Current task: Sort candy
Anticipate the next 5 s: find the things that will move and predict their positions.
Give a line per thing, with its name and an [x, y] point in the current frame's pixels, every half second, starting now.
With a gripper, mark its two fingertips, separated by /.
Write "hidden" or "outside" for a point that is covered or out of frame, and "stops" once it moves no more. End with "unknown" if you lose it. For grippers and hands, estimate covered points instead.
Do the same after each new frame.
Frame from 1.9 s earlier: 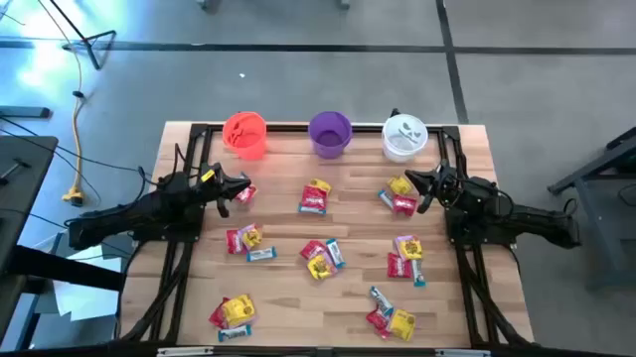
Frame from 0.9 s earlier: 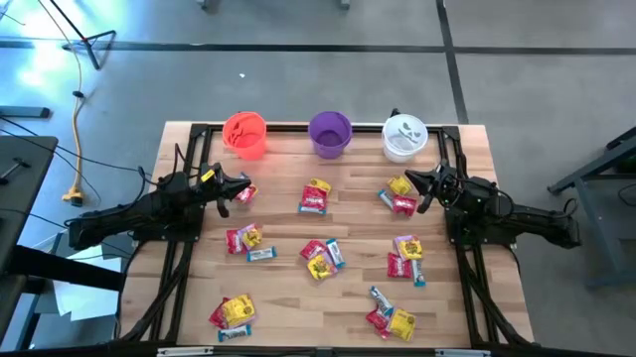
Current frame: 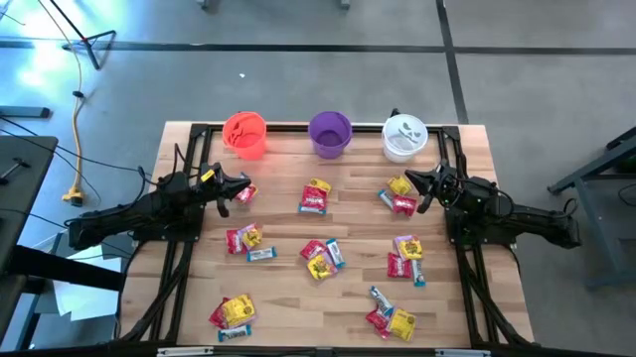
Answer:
yellow candy packet: [399, 185] [399, 185] [399, 185] [399, 185] [399, 185] [395, 181] [396, 147] [401, 132] [402, 139] [401, 141] hidden
robot's left gripper: [251, 182]/[251, 182] [251, 181]/[251, 181] [248, 173]/[248, 173] [246, 169]/[246, 170] [245, 168]/[246, 168] [247, 169]/[247, 169] [248, 170]/[248, 170] [247, 169]/[247, 169] [247, 169]/[247, 169] [263, 183]/[264, 183] [286, 196]/[286, 196]
robot's right gripper: [405, 172]/[405, 172] [415, 160]/[415, 160] [402, 169]/[402, 169] [398, 185]/[404, 183] [396, 184]/[406, 179] [392, 188]/[396, 186] [378, 138]/[378, 138] [405, 132]/[405, 132] [402, 138]/[404, 138] [396, 123]/[402, 121] [388, 132]/[388, 132]

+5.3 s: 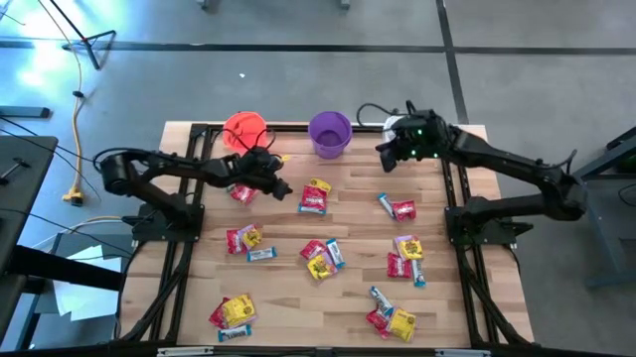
red candy packet: [314, 197] [315, 198] [316, 199] [314, 167] [313, 135] [308, 142] [300, 175] [295, 197] [296, 203] [295, 197] [310, 161]
yellow candy packet: [319, 188] [319, 188] [320, 188] [315, 155] [311, 121] [305, 129] [299, 164] [297, 185] stops
blue candy bar: [312, 209] [312, 209] [312, 209] [311, 210] [310, 210] [311, 211] [314, 212] [317, 214] [320, 216] stops
robot's left gripper: [292, 191]/[293, 191] [301, 187]/[307, 191] [309, 194]/[313, 197] [316, 190]/[316, 190] [307, 136]/[307, 136] [312, 128]/[312, 128] [295, 181]/[295, 181] [290, 192]/[291, 193] [291, 200]/[292, 202] [294, 199]/[294, 199] [310, 153]/[310, 153]

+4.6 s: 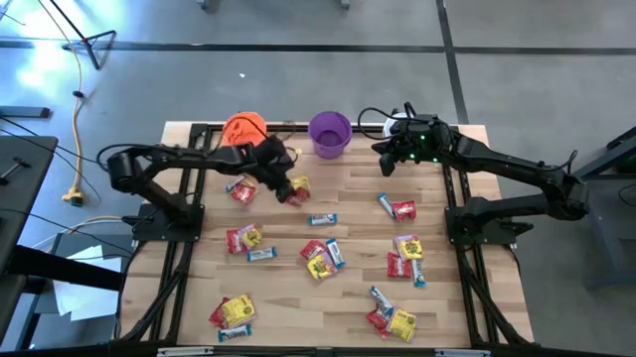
red candy packet: [294, 195] [314, 153] [313, 169] [313, 169] [313, 169] [313, 169] [313, 169] [311, 170] [310, 148] [325, 127] [328, 129]
robot's left gripper: [298, 191]/[298, 191] [313, 144]/[313, 144] [323, 126]/[323, 126] [305, 161]/[305, 161] [296, 164]/[301, 166] [298, 165]/[306, 165] [301, 165]/[307, 166] [306, 167]/[306, 167] [302, 145]/[302, 145] [319, 114]/[319, 114] [321, 128]/[321, 128]

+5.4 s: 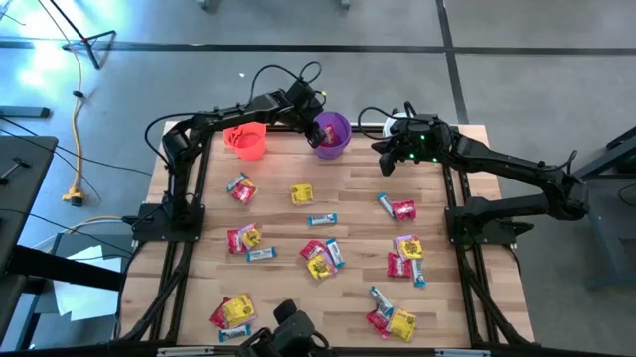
blue candy bar: [237, 182] [237, 182] [237, 182] [237, 182] [237, 182] [237, 182] [237, 182] [237, 183] [240, 177] [246, 165] [251, 154]
robot's left gripper: [320, 131]/[320, 132] [325, 124]/[327, 126] [327, 111]/[329, 113] [299, 144]/[301, 147] [253, 180]/[255, 182] [237, 174]/[239, 175] [231, 173]/[239, 180] [228, 180]/[235, 186] [234, 180]/[238, 183] [234, 181]/[234, 181] [250, 153]/[250, 153]
robot's right gripper: [372, 146]/[372, 146] [371, 145]/[371, 145] [371, 136]/[371, 136] stops

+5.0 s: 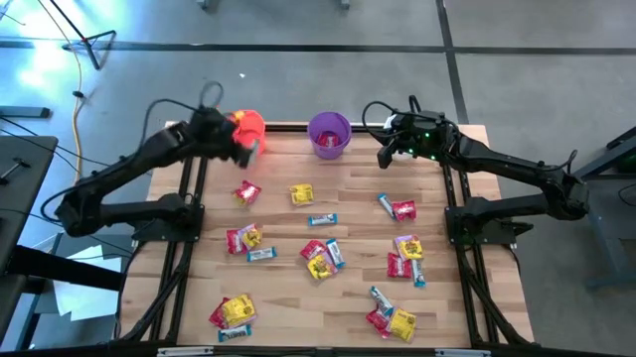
blue candy bar: [251, 153] [249, 130] hidden hidden hidden hidden hidden hidden hidden hidden hidden
robot's left gripper: [250, 147]/[250, 147] [246, 128]/[246, 128] [245, 137]/[245, 137] [245, 139]/[246, 139] [242, 130]/[246, 132] [254, 132]/[257, 136] [281, 170]/[281, 172] stops
robot's right gripper: [371, 133]/[371, 133] [371, 133]/[371, 133] [371, 133]/[371, 133] [371, 133]/[371, 133] [371, 133]/[371, 133] [368, 140]/[368, 140] [373, 202]/[373, 202] [389, 253]/[391, 249] [389, 263]/[394, 254] [396, 267]/[399, 257] [396, 264]/[397, 260]

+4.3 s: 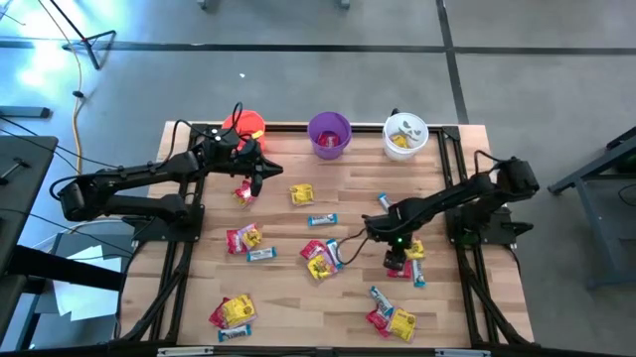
red candy packet: [399, 266] [397, 266] [395, 266] [380, 247] [376, 231] [376, 226] [376, 218] [369, 183] [350, 146] [342, 129] [336, 121]
robot's left gripper: [282, 169]/[283, 170] [282, 167]/[282, 168] [282, 167]/[282, 168] [289, 165]/[289, 165] [297, 152]/[297, 152] [294, 148]/[294, 148] [294, 148]/[294, 148] [294, 150]/[294, 150] [297, 150]/[297, 150] [302, 149]/[302, 149] [305, 153]/[305, 153]
robot's right gripper: [395, 263]/[398, 253] [396, 266]/[398, 258] [388, 261]/[388, 261] [374, 247]/[374, 247] [372, 226]/[372, 226] [373, 223]/[373, 223] [373, 219]/[373, 219] [366, 178]/[366, 178] [349, 141]/[349, 141] [348, 119]/[348, 119] [332, 117]/[332, 117]

